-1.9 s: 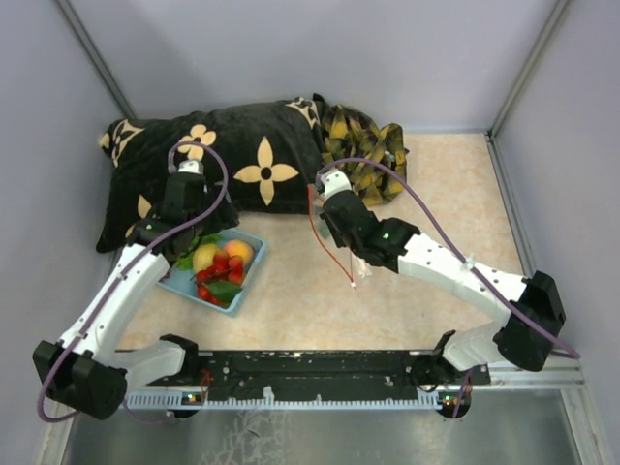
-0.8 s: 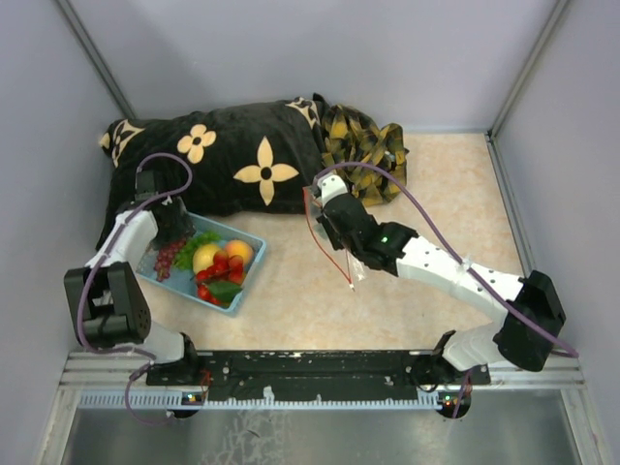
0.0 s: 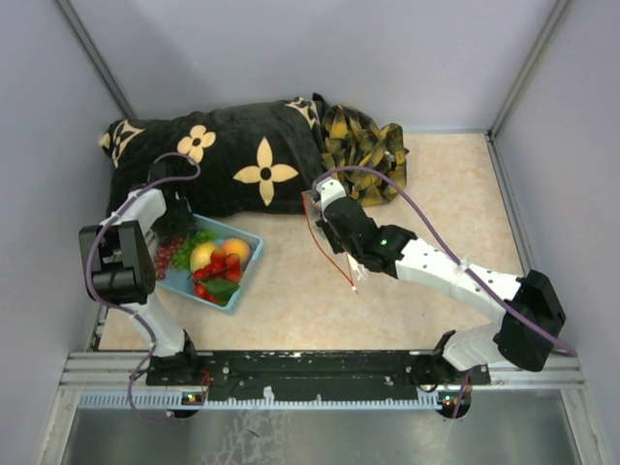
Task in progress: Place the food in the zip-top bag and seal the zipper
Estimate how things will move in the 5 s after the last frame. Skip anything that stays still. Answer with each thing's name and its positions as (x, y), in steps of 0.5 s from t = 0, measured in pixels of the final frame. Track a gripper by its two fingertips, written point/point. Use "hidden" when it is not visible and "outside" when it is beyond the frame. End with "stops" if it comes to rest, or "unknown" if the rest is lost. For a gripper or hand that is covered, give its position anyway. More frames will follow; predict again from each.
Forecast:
clear zip-top bag with orange zipper: (335, 240) (335, 240) (335, 238) (333, 235) (328, 233) (322, 235) (317, 236) (312, 235) stops
red grape bunch: (167, 256) (165, 256) (181, 237) (207, 217) (246, 206) (274, 207) (288, 210) (292, 213) (292, 224) (298, 234) (301, 239)
robot's left gripper: (169, 245)/(190, 238) (176, 242)/(179, 241) (171, 224)/(172, 224) (204, 207)/(205, 207) (242, 192)/(243, 192) (272, 200)/(272, 200) (284, 199)/(284, 199) (283, 199)/(283, 199) (286, 213)/(286, 213) (299, 219)/(299, 220) (296, 221)/(298, 221)
robot's right gripper: (332, 231)/(332, 231) (331, 230)/(332, 230) (332, 231)/(333, 231) (330, 225)/(330, 225) (324, 226)/(325, 226) (313, 227)/(314, 227) (306, 232)/(307, 232) (302, 230)/(302, 230) (303, 225)/(303, 225) (305, 222)/(305, 222) (299, 225)/(299, 224)

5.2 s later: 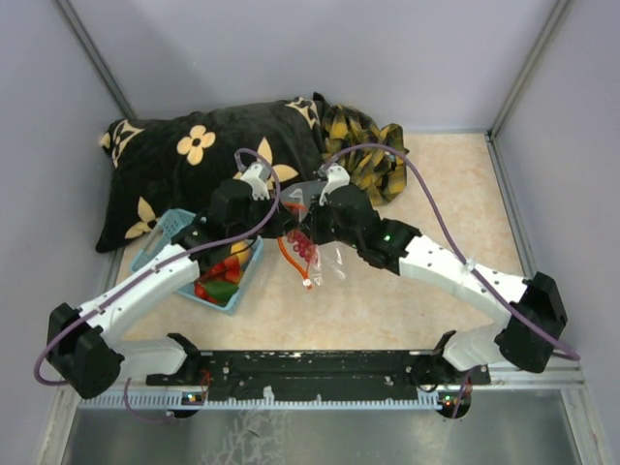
clear zip-top bag with orange zipper: (311, 234) (301, 241) (301, 245) (302, 248) (303, 241) (309, 218) (326, 232) (331, 228) (336, 228) stops
red grape bunch: (300, 240) (292, 246) (293, 248) (294, 247) (297, 243) (310, 232) (336, 251) (340, 248) (345, 247) stops
robot's left gripper: (297, 220)/(300, 220) (291, 217)/(301, 216) (267, 216)/(286, 216) (265, 246)/(283, 244) (274, 235)/(274, 235) (276, 205)/(276, 205) (285, 230)/(291, 231) (271, 219)/(292, 221) (217, 225)/(247, 221) (188, 241)/(217, 234) (187, 253)/(216, 247)
robot's right gripper: (299, 226)/(299, 226) (296, 230)/(296, 230) (301, 233)/(301, 233) (299, 231)/(299, 231) (308, 234)/(308, 234) (344, 202)/(344, 202) (357, 212)/(357, 212) (355, 213)/(355, 212) (354, 210)/(355, 210) (353, 210)/(354, 210) (346, 213)/(346, 213)

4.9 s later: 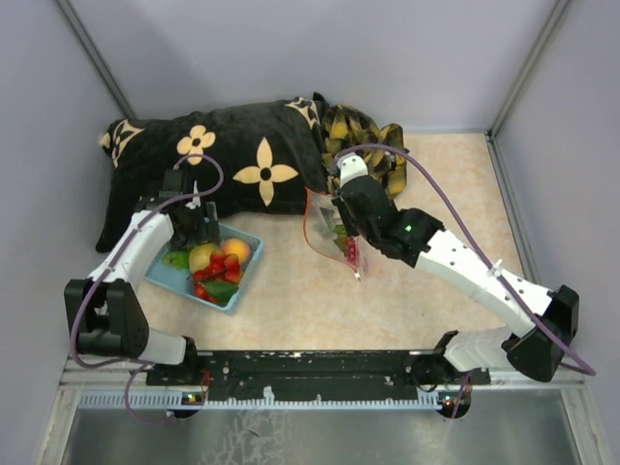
red grape bunch: (350, 247) (351, 252) (351, 252) (351, 252) (350, 251) (339, 248) (339, 250) (345, 256) (346, 258) (347, 260) (340, 254)
yellow apple: (202, 258) (202, 258) (202, 258) (200, 242) (216, 213) (267, 211) (298, 207) (311, 205) (328, 235) (339, 256) (337, 256)
robot's left gripper: (187, 250)/(216, 243) (189, 263)/(217, 258) (190, 263)/(217, 258) (183, 246)/(211, 239) (207, 216)/(230, 210) (267, 215)/(282, 220) (302, 207)/(316, 218) (307, 210)/(327, 218) (304, 211)/(329, 221) (293, 207)/(320, 214) (242, 226)/(276, 226)
robot's right gripper: (347, 213)/(347, 212) (344, 217)/(344, 217) (344, 217)/(344, 217) (345, 217)/(345, 217) (344, 217)/(344, 217) (339, 213)/(340, 213) (337, 216)/(338, 215) stops

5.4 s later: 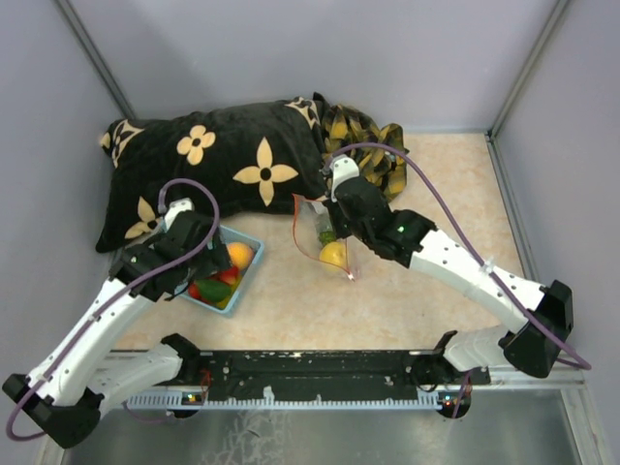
clear zip-top bag with orange zipper: (326, 237) (326, 238) (326, 238) (326, 238) (326, 236) (326, 236) (326, 237) (324, 238) (320, 239) (319, 240) (309, 237)
red grape bunch: (333, 249) (333, 249) (333, 249) (333, 249) (333, 249) hidden hidden hidden (343, 261) (343, 263) (325, 264)
yellow apple: (334, 257) (334, 257) (335, 257) (336, 257) (337, 258) (335, 256) (333, 255) (333, 255) (333, 257) (331, 260) (316, 258)
red fruit cluster with green leaves: (212, 279) (212, 279) (215, 278) (227, 256) (250, 230) (284, 227) (306, 229) (304, 235) (304, 238) (310, 241) (300, 232)
robot's left gripper: (189, 269)/(225, 258) (181, 281)/(210, 265) (202, 269)/(206, 267) (205, 249)/(206, 249) (232, 220)/(233, 220) (250, 200)/(250, 200) (284, 213)/(285, 214) (290, 227)/(290, 227) (290, 224)/(291, 224) (303, 223)/(304, 223) (290, 206)/(291, 206)
robot's right gripper: (332, 216)/(332, 216) (332, 218)/(332, 218) (333, 217)/(334, 217) (335, 218)/(336, 218) (335, 217)/(335, 217) (331, 216)/(332, 216) (331, 216)/(331, 216) (328, 216)/(329, 216) (325, 219)/(325, 219) (320, 220)/(320, 220) (313, 220)/(313, 220)

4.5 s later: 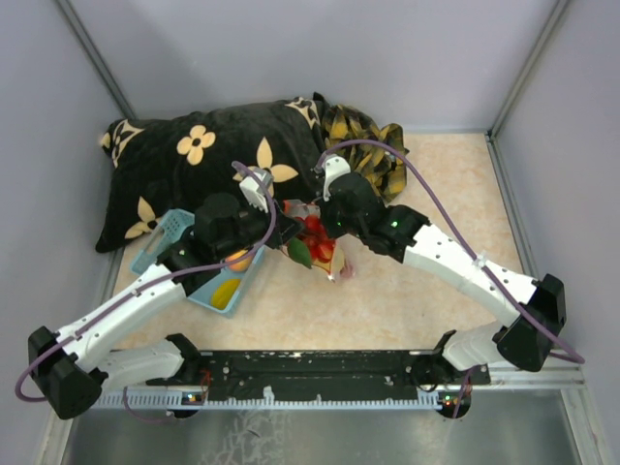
clear zip-top bag with orange zipper: (319, 240) (308, 237) (305, 236) (305, 241) (304, 246) (306, 251) (306, 251) (300, 244) (312, 246) (321, 242) (329, 239)
red grape bunch: (343, 263) (324, 265) (317, 266) (323, 266) (327, 267) (331, 266) (331, 266) (294, 275) (311, 279) (326, 272) (338, 267)
yellow apple: (331, 260) (315, 258) (309, 258) (313, 261) (316, 264) (321, 266) (322, 266) (295, 273) (312, 275) (324, 269) (338, 264)
red fruit cluster with green leaves: (310, 241) (299, 231) (295, 228) (296, 243) (296, 251) (299, 257) (299, 258) (301, 243) (313, 243) (320, 237) (327, 233)
robot's left gripper: (302, 222)/(303, 222) (290, 206)/(291, 206) (283, 200)/(284, 200) (294, 218)/(295, 218) (277, 211)/(302, 210) (250, 238)/(274, 235) (260, 265)/(270, 263) (279, 235)/(279, 235) (290, 240)/(290, 240) (292, 238)/(292, 238) (294, 232)/(295, 232)
robot's right gripper: (320, 220)/(320, 220) (312, 220)/(313, 220) (311, 223)/(312, 223) (309, 225)/(309, 225) (307, 229)/(307, 229) (307, 229)/(307, 229) (307, 229)/(307, 229) (319, 225)/(319, 225) (344, 226)/(344, 226) (353, 216)/(353, 216) (361, 210)/(361, 209)

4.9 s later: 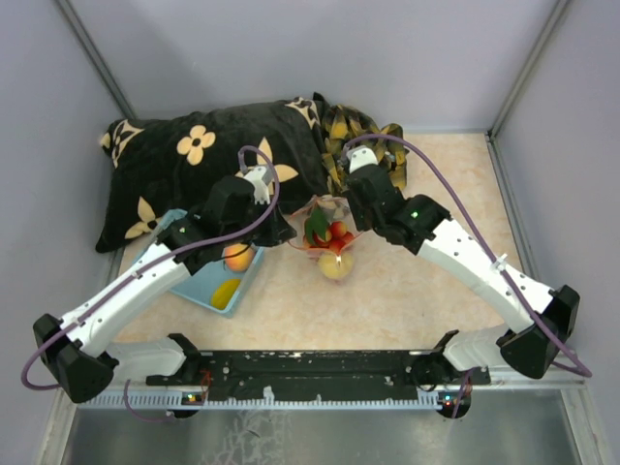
clear zip-top bag with orange zipper: (327, 238) (338, 241) (338, 242) stops
red grape bunch: (335, 267) (355, 264) stops
yellow apple: (335, 264) (353, 264) stops
red fruit cluster with green leaves: (325, 232) (336, 238) (335, 240) (334, 242) (333, 243) stops
orange peach: (238, 257) (238, 257) (238, 257) (239, 257) (239, 257) (239, 257) (236, 249) (257, 236) (286, 231) (320, 242) (319, 239)
robot's left gripper: (294, 232)/(294, 232) (269, 224)/(285, 223) (209, 238)/(238, 226) (209, 264)/(238, 251) (223, 261)/(250, 248) (228, 260)/(251, 249) (227, 254)/(248, 244) (234, 237)/(253, 229) (275, 230)/(290, 231) (312, 237)/(325, 245) (306, 232)/(326, 240)
robot's right gripper: (361, 210)/(362, 210) (355, 207)/(356, 207) (348, 206)/(349, 206) (343, 210)/(343, 210) (342, 212)/(343, 212) (342, 213)/(342, 213) (344, 215)/(345, 214) (342, 213)/(342, 213) (336, 214)/(336, 214) (334, 216)/(334, 216) (332, 217)/(333, 217)

